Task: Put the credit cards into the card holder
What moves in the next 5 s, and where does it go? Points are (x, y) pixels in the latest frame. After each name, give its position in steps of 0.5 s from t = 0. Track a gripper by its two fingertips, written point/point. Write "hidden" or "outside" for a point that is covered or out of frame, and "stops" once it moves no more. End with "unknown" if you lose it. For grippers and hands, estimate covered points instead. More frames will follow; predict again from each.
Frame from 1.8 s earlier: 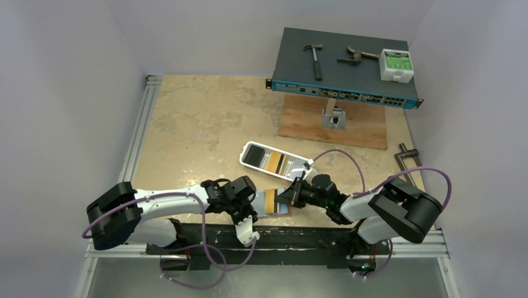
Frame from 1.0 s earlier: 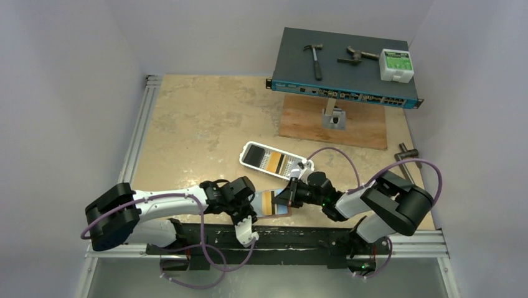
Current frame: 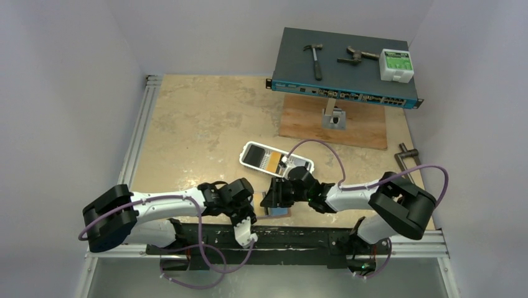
robot's left gripper: (253, 209)/(249, 212) (253, 209)/(249, 211) (253, 208)/(249, 211) (253, 208)/(249, 211) (253, 207)/(250, 209) (251, 208)/(249, 210) (254, 204)/(251, 206) (246, 195)/(243, 199) (230, 184)/(228, 191) (228, 180)/(228, 187) (238, 169)/(238, 175)
robot's right gripper: (261, 204)/(268, 204) (258, 207)/(267, 206) (256, 208)/(265, 206) (255, 210)/(264, 207) (254, 212)/(265, 208) (253, 218)/(264, 213) (257, 206)/(269, 202) (271, 202)/(286, 201) (277, 196)/(293, 195) (276, 188)/(290, 187) (290, 157)/(308, 158)

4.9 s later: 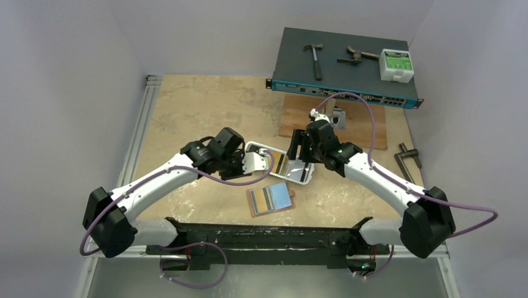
robot's left gripper: (237, 169)/(237, 175) (239, 169)/(240, 175) (276, 161)/(278, 166) (294, 161)/(297, 164) (291, 160)/(296, 163) (292, 166)/(297, 168) (291, 166)/(296, 168) (292, 165)/(297, 167) (289, 163)/(295, 165) (290, 164)/(296, 165) (292, 168)/(298, 170)
robot's right gripper: (288, 153)/(306, 155) (293, 164)/(312, 165) (300, 161)/(310, 163) (304, 165)/(306, 165) (304, 167)/(306, 167) (305, 171)/(306, 171) (303, 171)/(305, 171) (298, 169)/(300, 169) (303, 171)/(307, 172) stops

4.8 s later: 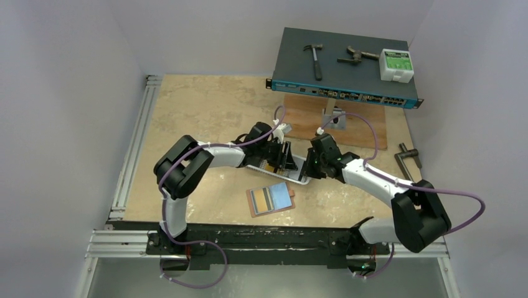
silver card with black stripe: (296, 169) (296, 168) (295, 166) (296, 160) (297, 154) (298, 152) (297, 154) stops
robot's left gripper: (291, 166)/(297, 168) (292, 167)/(296, 168) (293, 165)/(294, 165) (292, 153)/(293, 153) (294, 150)/(295, 150) (295, 150)/(295, 149) (295, 152)/(295, 152) stops
robot's right gripper: (302, 173)/(305, 174) (299, 171)/(303, 172) (299, 170)/(309, 172) (298, 164)/(308, 168) (294, 159)/(301, 163) (298, 153)/(300, 154) (297, 159)/(299, 160) (296, 162)/(297, 162) (298, 165)/(298, 165) (298, 164)/(302, 166) (304, 154)/(315, 157)

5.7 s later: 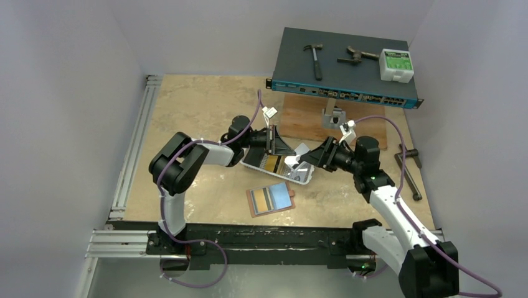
robot's right gripper: (301, 156)/(309, 159) (301, 155)/(308, 158) (300, 158)/(307, 161) (300, 158)/(307, 161) (299, 167)/(305, 170) (298, 166)/(301, 169) (297, 165)/(300, 168) (297, 163)/(301, 166) (297, 163)/(301, 166) (297, 160)/(300, 164) (298, 155)/(300, 158)

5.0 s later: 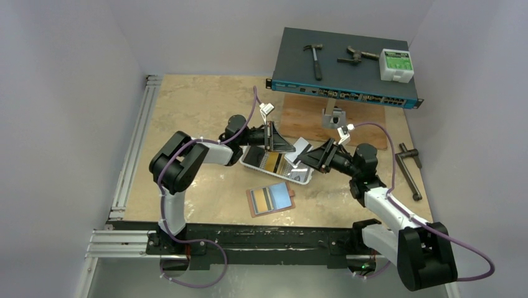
silver card with black stripe: (299, 151) (302, 154) (301, 165) (303, 167) (305, 161) (305, 158) (299, 177) (295, 188) (297, 187) (295, 188) (291, 192)
robot's left gripper: (295, 149)/(295, 149) (299, 152)/(299, 152) (297, 164)/(298, 164) (298, 165)/(300, 165) (286, 159)/(298, 166) (264, 154)/(273, 172) (232, 157)/(240, 181) (236, 196)/(224, 222) (256, 193)/(247, 209) (255, 190)/(246, 206) (253, 186)/(247, 200)
robot's right gripper: (298, 155)/(300, 158) (300, 154)/(301, 155) (302, 166)/(303, 167) (304, 168)/(305, 168) (305, 159)/(306, 160) (304, 156)/(305, 157) (302, 178)/(303, 179) (295, 191)/(296, 191) (297, 190)/(298, 191) (294, 191)/(295, 191) (288, 193)/(289, 193)

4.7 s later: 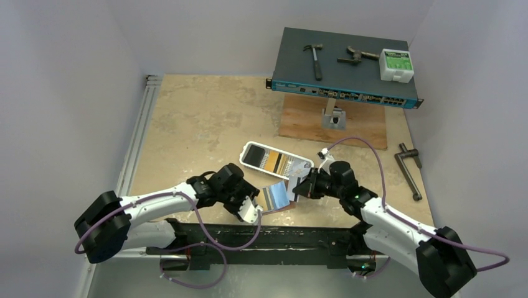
robot's left gripper: (253, 190)/(245, 205) (253, 186)/(248, 197) (247, 186)/(244, 196) (246, 178)/(244, 191) (247, 177)/(248, 190) (247, 179)/(248, 191) (250, 179)/(250, 190) (257, 183)/(258, 193) (263, 187)/(263, 193) stops
robot's right gripper: (293, 190)/(294, 190) (288, 195)/(289, 195) (293, 184)/(294, 184) (295, 188)/(296, 188) (295, 189)/(296, 189) (295, 190)/(296, 190) (292, 192)/(293, 192) (283, 191)/(284, 191) (285, 191)/(286, 191) (290, 188)/(292, 188) (293, 188)/(294, 188)

